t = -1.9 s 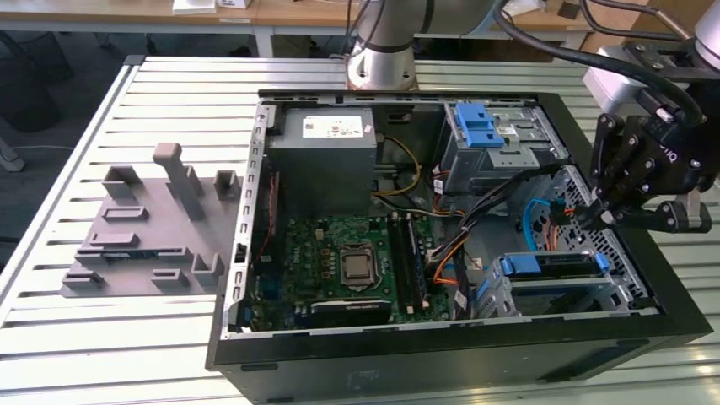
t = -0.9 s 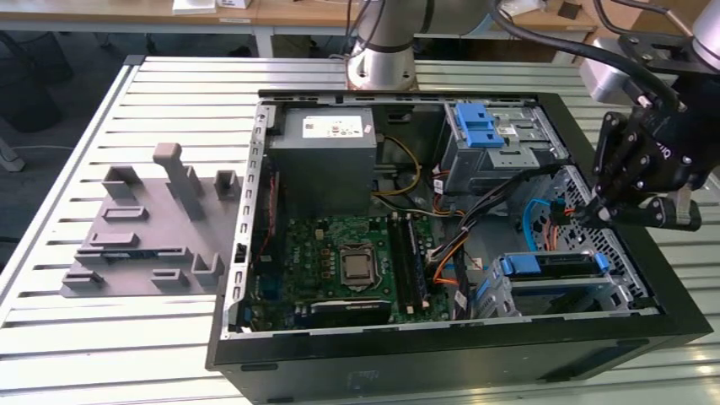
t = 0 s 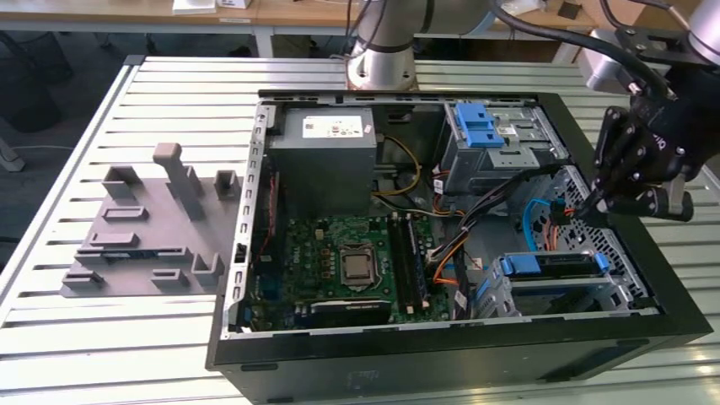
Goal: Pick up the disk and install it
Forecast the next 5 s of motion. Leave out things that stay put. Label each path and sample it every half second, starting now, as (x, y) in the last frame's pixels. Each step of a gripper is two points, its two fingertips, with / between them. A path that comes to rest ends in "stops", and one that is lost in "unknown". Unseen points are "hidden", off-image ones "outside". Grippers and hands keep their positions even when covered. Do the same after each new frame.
gripper: (586, 216)/(586, 217) (586, 210)/(586, 210) (586, 208)/(586, 208) (587, 207)/(588, 210) (587, 206)/(588, 212) (584, 202)/(587, 212) (581, 200)/(583, 211) (580, 202)/(582, 213) (580, 205)/(582, 216) (581, 210)/(582, 215) (580, 212)/(582, 217)

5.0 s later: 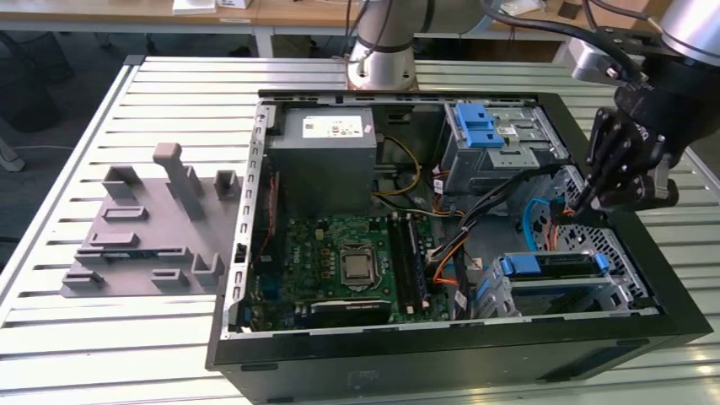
black SATA power connector: (584, 217) (584, 219) (583, 221) (582, 224) (581, 226) (580, 226) (577, 227) (575, 228) (575, 230) stops
gripper: (580, 212)/(582, 217) (582, 214)/(584, 219) (582, 217)/(584, 222) (581, 221)/(583, 226) (582, 224)/(584, 229) (582, 225)/(584, 230) (579, 225)/(581, 230) (575, 226)/(577, 231) (575, 232)/(578, 237) stops

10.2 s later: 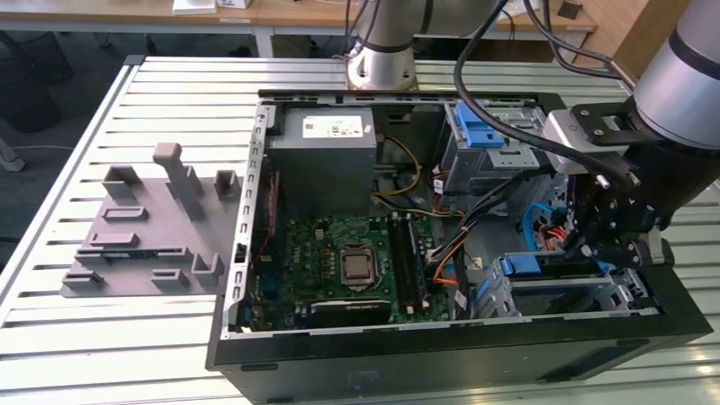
gripper: (569, 250)/(572, 256) (569, 251)/(572, 256) (568, 248)/(573, 259) (569, 246)/(575, 257) (572, 243)/(577, 254) (575, 248)/(575, 248) (576, 247)/(576, 247) (577, 246)/(577, 246) stops

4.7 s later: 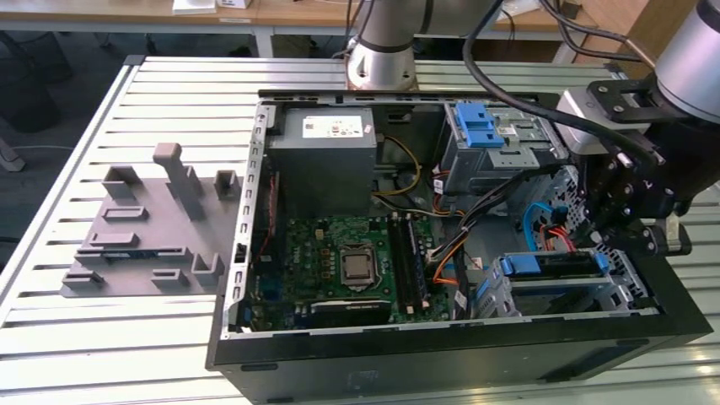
gripper: (580, 242)/(580, 243) (578, 242)/(579, 242) (574, 241)/(574, 242) (574, 239)/(574, 240) (572, 237)/(573, 237) (568, 236)/(568, 237) (568, 234)/(569, 234) (568, 230)/(568, 230) (566, 226)/(566, 227) (564, 222)/(564, 222) (563, 217)/(563, 218)

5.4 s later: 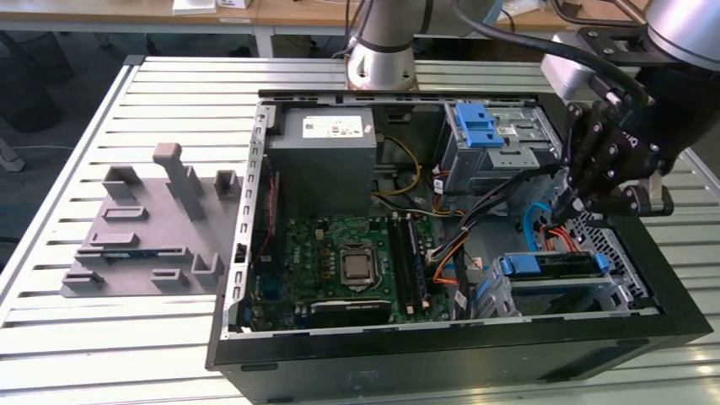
gripper: (561, 213)/(561, 214) (559, 209)/(559, 210) (557, 206)/(560, 212) (554, 203)/(560, 215) (552, 205)/(558, 217) (550, 207)/(556, 219) (550, 213)/(553, 218) (549, 212)/(551, 217) (550, 213)/(552, 218) (548, 220)/(550, 224) (547, 225)/(550, 230)

